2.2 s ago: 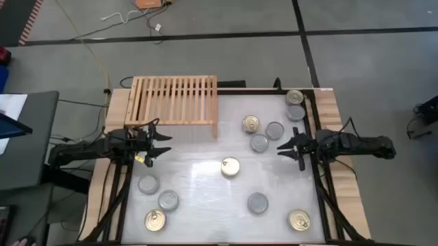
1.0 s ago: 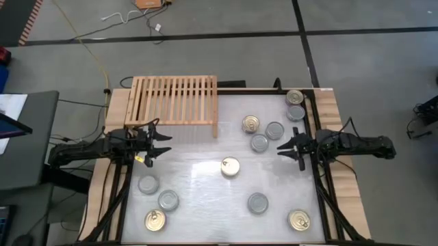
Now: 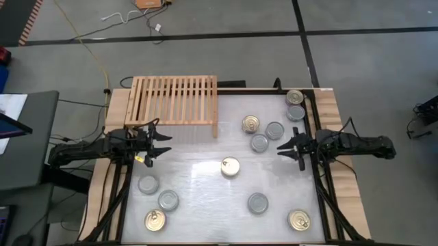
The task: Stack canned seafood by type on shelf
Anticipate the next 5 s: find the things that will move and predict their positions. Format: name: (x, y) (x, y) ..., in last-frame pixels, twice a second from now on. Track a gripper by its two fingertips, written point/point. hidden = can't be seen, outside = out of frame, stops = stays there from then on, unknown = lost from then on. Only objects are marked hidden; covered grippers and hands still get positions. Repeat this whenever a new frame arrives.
robot's left gripper: (173, 141)/(173, 149) (173, 141)/(173, 149) (173, 141)/(173, 149) (173, 141)/(173, 149) (173, 141)/(173, 149) (173, 141)/(173, 149) (173, 141)/(173, 149) (175, 146)/(175, 152) (180, 149)/(180, 156) (197, 158)/(199, 164) (216, 166)/(220, 171)
robot's right gripper: (277, 153)/(276, 149) (277, 153)/(276, 149) (276, 150)/(275, 145) (275, 140)/(275, 135) (277, 132)/(278, 127) (268, 134)/(269, 132) (265, 146)/(265, 146) (263, 153)/(263, 153) (263, 153)/(263, 153) (257, 153)/(257, 153) (252, 156)/(253, 156)

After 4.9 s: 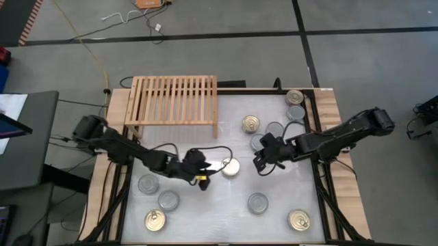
robot's right gripper: (254, 155)/(254, 154) (243, 161)/(244, 160) (237, 163)/(240, 161) (234, 165)/(238, 163) stops

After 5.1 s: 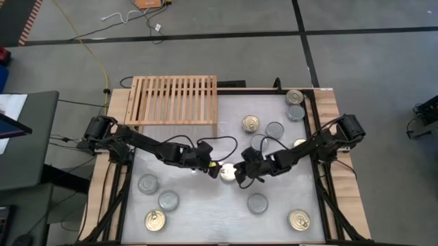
robot's left gripper: (213, 160)/(222, 167) (214, 164)/(224, 168) (223, 172)/(233, 174) (224, 171)/(233, 174) (224, 171)/(233, 174) (224, 171)/(233, 174) (224, 173)/(233, 175) (224, 171)/(233, 173) stops

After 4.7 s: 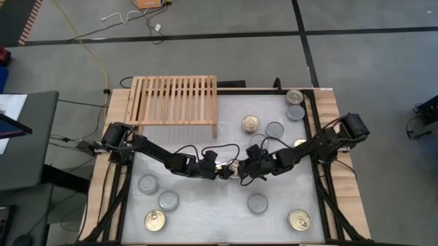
gold-lidded seafood can: (234, 169) (235, 169) (237, 164) (237, 163) (237, 163) (237, 163) stops
robot's left gripper: (225, 171)/(234, 172) (228, 173)/(237, 173) (231, 175)/(239, 176) (226, 170)/(235, 173) (227, 166)/(235, 173) (229, 160)/(238, 169) (231, 162)/(239, 171) (231, 159)/(240, 168) (228, 155)/(237, 164) stops
robot's right gripper: (242, 163)/(243, 163) (241, 164)/(242, 163) (243, 164)/(243, 164) (240, 166)/(241, 166) (240, 166)/(241, 166) (240, 166)/(240, 166) (241, 166)/(242, 166) (251, 173)/(251, 172) (259, 174)/(259, 174) stops

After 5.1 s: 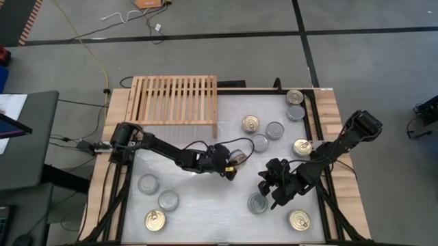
gold-lidded seafood can: (237, 159) (254, 148) (203, 78) (155, 67) (155, 76) (152, 80) (146, 81) (145, 83) stops
robot's left gripper: (232, 157)/(237, 162) (247, 143)/(251, 147) (192, 78)/(197, 77) (149, 73)/(154, 69) (149, 78)/(153, 73) (153, 83)/(155, 77) (143, 87)/(145, 81) (142, 89)/(145, 80) (152, 95)/(154, 87) (149, 88)/(149, 81) (161, 101)/(162, 105)

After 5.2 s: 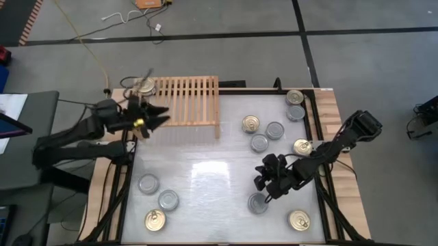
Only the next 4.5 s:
silver seafood can: (259, 143) (259, 143) (259, 143) (259, 143) (252, 148) (246, 158) (244, 169) stops
robot's left gripper: (171, 110)/(172, 118) (191, 137)/(192, 148) (200, 156)/(204, 166) (206, 160)/(211, 168) (208, 163)/(213, 171) (209, 164)/(214, 171) (209, 165)/(214, 172) (213, 164)/(218, 172) (219, 167)/(223, 176) (220, 167)/(224, 176)
robot's right gripper: (255, 168)/(256, 167) (254, 166)/(254, 166) (255, 164)/(256, 163) (257, 140)/(259, 140) (255, 142)/(256, 142) (241, 167)/(242, 166) (251, 175)/(252, 175) (264, 174)/(264, 174) (253, 159)/(253, 159) (254, 164)/(256, 163)

